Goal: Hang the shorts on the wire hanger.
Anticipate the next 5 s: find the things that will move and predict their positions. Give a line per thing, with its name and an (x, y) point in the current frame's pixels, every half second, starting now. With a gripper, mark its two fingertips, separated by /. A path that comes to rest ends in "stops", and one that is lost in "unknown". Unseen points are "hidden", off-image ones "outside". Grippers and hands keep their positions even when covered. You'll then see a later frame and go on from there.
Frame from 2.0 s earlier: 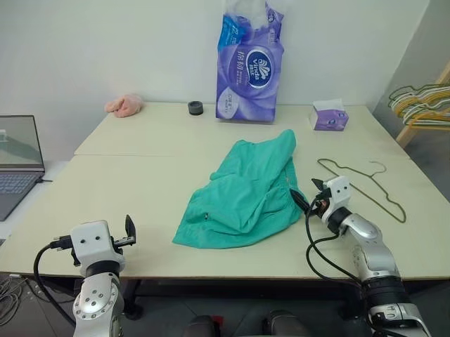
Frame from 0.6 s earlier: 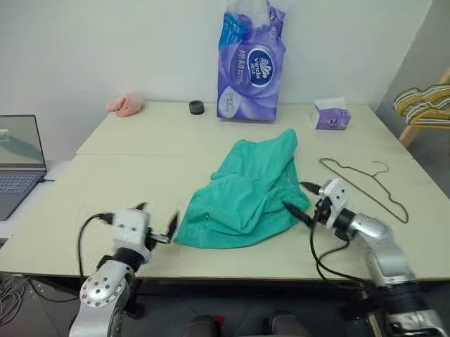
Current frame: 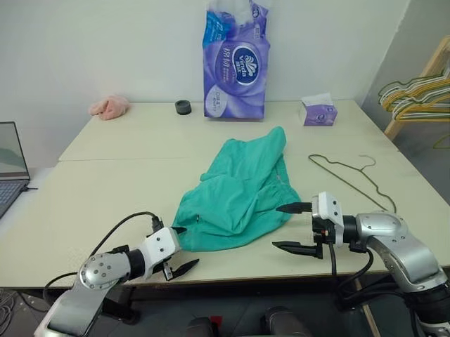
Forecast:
green shorts: (238, 195) (238, 195) (236, 192) (229, 185) (225, 190) (226, 191) (224, 187) (223, 201) (222, 214) (220, 222) (217, 224)
green wire hanger: (355, 179) (355, 179) (352, 178) (344, 176) stops
left gripper: (187, 230)/(200, 259) (193, 235)/(199, 252) (191, 230)/(193, 236) (184, 206)/(186, 210) (172, 225)/(174, 230) (165, 206)/(166, 211) (167, 192)/(168, 197) (163, 237)/(166, 243) (161, 275)/(165, 283) (167, 285)/(166, 307) (180, 257)/(181, 292)
right gripper: (275, 209)/(271, 243) (274, 207)/(271, 243) (271, 198)/(273, 231) (266, 187)/(276, 213) (261, 194)/(264, 199) (270, 180)/(270, 187) (266, 174)/(269, 178) (270, 211)/(274, 215) (276, 244)/(281, 248) (276, 246)/(287, 263) (298, 226)/(309, 247)

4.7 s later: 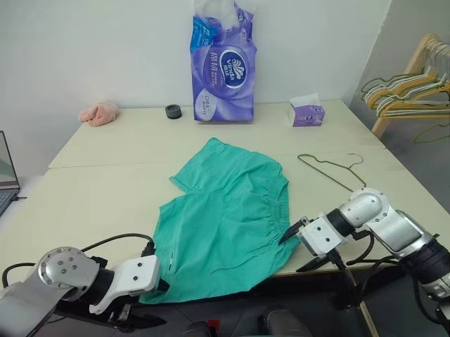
green shorts: (219, 223) (216, 225) (212, 227) (211, 228) stops
green wire hanger: (344, 178) (341, 176) (337, 174) (336, 173) (336, 173) (336, 173) (331, 169) (327, 164) (311, 158) (256, 160) (223, 179)
left gripper: (170, 286)/(167, 322) (186, 237)/(190, 271) (202, 188)/(212, 220) (211, 174)/(223, 206) (213, 178)/(224, 211) (214, 182)/(224, 216) (211, 178)/(223, 210) (208, 173)/(221, 204) (197, 160)/(213, 186) (182, 163)/(199, 180) (192, 191)/(205, 209)
right gripper: (278, 244)/(295, 271) (310, 214)/(318, 231) (342, 184)/(342, 191) (352, 180)/(349, 182) (349, 184)/(347, 187) (348, 187)/(345, 190) (347, 186)/(344, 189) (346, 186)/(343, 189) (337, 178)/(335, 181) (293, 155)/(293, 159) (264, 156)/(266, 161)

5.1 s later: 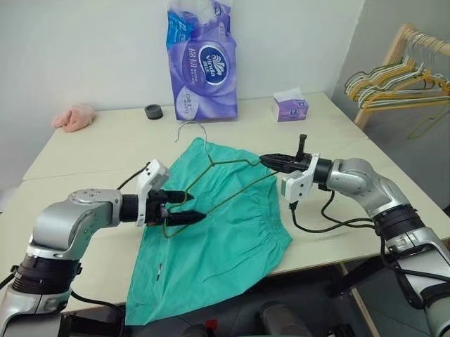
green wire hanger: (218, 184) (218, 190) (218, 192) (221, 198) (224, 203) (227, 205) (242, 195) (285, 195) (320, 203) stops
left gripper: (195, 197)/(207, 216) (201, 213)/(207, 225) (202, 220)/(204, 226) (199, 223)/(201, 227) (200, 225)/(202, 229) (203, 224)/(204, 229) (193, 193)/(199, 202) (176, 177)/(188, 194) (169, 186)/(183, 210) (173, 194)/(186, 220) (169, 194)/(183, 219)
right gripper: (259, 157)/(261, 162) (257, 158)/(258, 163) (255, 166)/(257, 177) (266, 172)/(271, 199) (267, 182)/(272, 210) (264, 197)/(265, 210) (278, 203)/(276, 209) (310, 220)/(309, 224) (334, 238)/(334, 241) (328, 240)/(328, 242) (331, 242)/(331, 244)

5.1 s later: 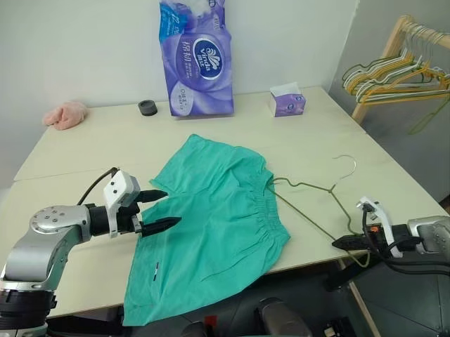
green shorts: (205, 228) (205, 227) (211, 222) (210, 222) (212, 214) (204, 223) (200, 228) stops
green wire hanger: (321, 206) (293, 201) (289, 181) (276, 185) (271, 160) (245, 171) (228, 179) (224, 186) (224, 189) (225, 186) (225, 184)
left gripper: (168, 194)/(182, 218) (167, 190)/(181, 214) (167, 184)/(184, 207) (168, 173)/(186, 194) (161, 148)/(182, 169) (182, 150)/(193, 179) (196, 162)/(201, 191) (193, 179)/(199, 197) (193, 192)/(197, 201) stops
right gripper: (332, 243)/(332, 245) (296, 232)/(296, 234) (285, 209)/(285, 211) (276, 212)/(276, 214) (277, 189)/(277, 191) (269, 190)/(268, 193) (263, 188)/(262, 192) (260, 188)/(259, 194) (264, 193)/(262, 208) (279, 212)/(272, 239) (276, 211)/(262, 234)

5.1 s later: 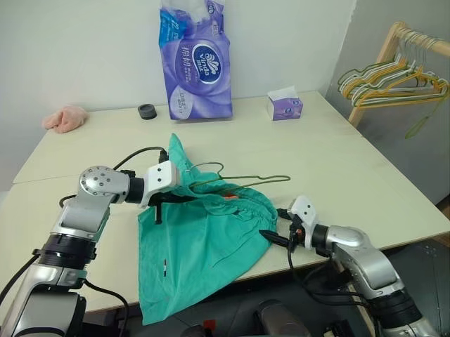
green shorts: (199, 231) (205, 234) (216, 241) (217, 240) (222, 236) (228, 231) (231, 230) (229, 231) (229, 230) (232, 228) (237, 225)
green wire hanger: (225, 183) (217, 185) (212, 197) (210, 206) (211, 208) (215, 206) (217, 207) (216, 209) (219, 207) (226, 200) (235, 192)
left gripper: (193, 190)/(197, 198) (186, 192)/(190, 199) (173, 206)/(179, 216) (169, 209)/(173, 218) (174, 212)/(177, 220) (180, 212)/(184, 220) (184, 213)/(187, 221) (183, 215)/(186, 222) (181, 209)/(186, 220) (178, 194)/(184, 211) (174, 184)/(182, 204)
right gripper: (274, 210)/(259, 231) (272, 218)/(269, 223) (281, 217)/(278, 220) (282, 219)/(278, 222) (273, 211)/(270, 218) (262, 201)/(259, 211) (265, 192)/(267, 221) (262, 197)/(261, 222) (256, 202)/(257, 217) (265, 200)/(264, 210) (274, 197)/(272, 204)

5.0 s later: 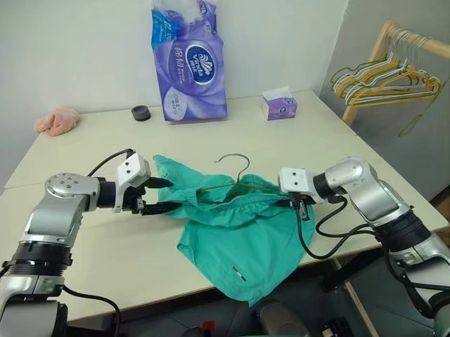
green shorts: (237, 225) (239, 225) (240, 223) (244, 225) (246, 222) (249, 219) (255, 216) (319, 210) (397, 188) (412, 179) (426, 170)
green wire hanger: (235, 192) (237, 188) (246, 187) (256, 190) (261, 183) (267, 175) (282, 171) (366, 164) hidden hidden hidden
left gripper: (174, 184)/(182, 204) (181, 180)/(185, 206) (173, 179)/(174, 184) (169, 178)/(172, 190) (168, 176)/(175, 193) (166, 174)/(178, 196) (184, 172)/(196, 201) (244, 169)/(252, 202) (304, 163)/(309, 201) (329, 142)/(338, 182) (354, 122)/(367, 163)
right gripper: (274, 197)/(272, 204) (276, 200)/(273, 207) (284, 204)/(281, 211) (292, 208)/(289, 215) (294, 206)/(291, 212) (295, 204)/(292, 209) (302, 206)/(299, 210) (370, 214)/(367, 217) (444, 202)/(442, 205) outside outside

